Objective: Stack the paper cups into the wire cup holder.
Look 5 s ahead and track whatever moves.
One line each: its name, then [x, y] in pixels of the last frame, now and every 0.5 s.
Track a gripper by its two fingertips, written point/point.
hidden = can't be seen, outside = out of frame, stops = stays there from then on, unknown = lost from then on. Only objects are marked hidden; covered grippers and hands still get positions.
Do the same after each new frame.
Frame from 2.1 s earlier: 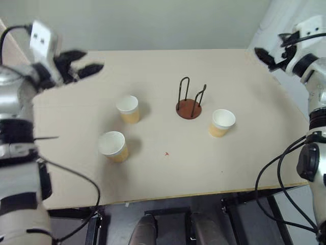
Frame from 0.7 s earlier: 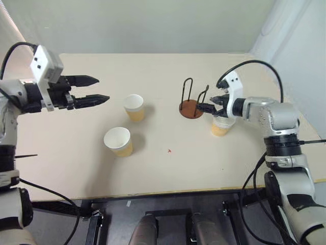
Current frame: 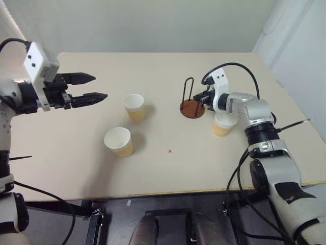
wire cup holder with wooden base: [193, 101] [180, 117] [178, 133] [174, 141] [171, 145] [171, 145] [170, 145] stops
yellow and white paper cup: [224, 122] [224, 122] hidden [224, 124] [224, 123] [224, 121] [216, 120] [195, 127] [174, 134] [168, 141] [168, 141]
left gripper: [96, 78]/[108, 95] [107, 84]/[116, 102] [113, 96]/[117, 114] [114, 105]/[117, 124] [119, 116]/[118, 137] [119, 124]/[119, 144] [115, 124]/[115, 145] [111, 122]/[112, 143] [107, 121]/[109, 142] [110, 126]/[110, 146] [118, 138]/[114, 157]
right gripper: [197, 96]/[193, 97] [184, 113]/[182, 115] [190, 124]/[189, 133] [197, 126]/[197, 142] [223, 106]/[222, 126] [224, 117]/[222, 130] [218, 120]/[216, 127] [200, 122]/[201, 131] [183, 123]/[187, 136] [173, 113]/[176, 135] [171, 98]/[169, 126]

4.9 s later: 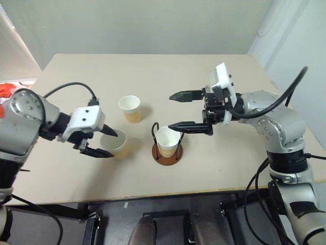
wire cup holder with wooden base: [168, 146] [169, 146] [172, 146] [174, 146] [175, 146] stops
yellow and white paper cup: [168, 141] [170, 141] [172, 141] [174, 141] [176, 142] [178, 142] stops
yellow and white paper cup: [115, 143] [117, 138] [127, 128] [147, 126] [168, 125] [179, 125] [180, 132] [181, 139] [181, 139] [180, 140] [178, 141]
yellow and white paper cup: [130, 109] [133, 108] [136, 108] [138, 108] [139, 109] [141, 109] [142, 108] [143, 108] [143, 106] [162, 100] [192, 101]
left gripper: [118, 136]/[114, 156] [117, 138]/[116, 151] [123, 132]/[126, 136] [142, 129]/[144, 135] [161, 127]/[162, 133] [168, 121]/[167, 129] [158, 107]/[156, 120] [149, 94]/[145, 110] [147, 102]/[143, 114] [158, 102]/[158, 108] [180, 101]/[182, 110]
right gripper: [169, 99]/[168, 127] [186, 99]/[182, 127] [217, 104]/[212, 132] [236, 107]/[227, 134] [255, 110]/[243, 137] [261, 112]/[248, 139] [252, 111]/[241, 137] [244, 109]/[235, 135] [244, 112]/[234, 138] [250, 113]/[239, 138] [257, 114]/[246, 139]

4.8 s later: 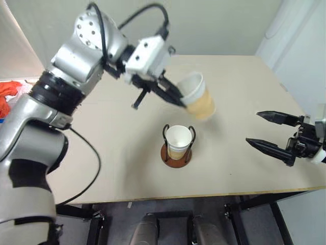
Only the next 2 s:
yellow and white paper cup: [196, 96] [182, 109] [174, 119] [175, 127] [176, 135]
left gripper: [183, 97]/[186, 107] [172, 109]/[174, 118] [165, 117]/[164, 126] [157, 111]/[154, 126] [150, 106]/[143, 126]
right gripper: [256, 113]/[246, 139] [259, 115]/[248, 141] [260, 115]/[248, 141] [255, 108]/[245, 135] [250, 101]/[242, 128]

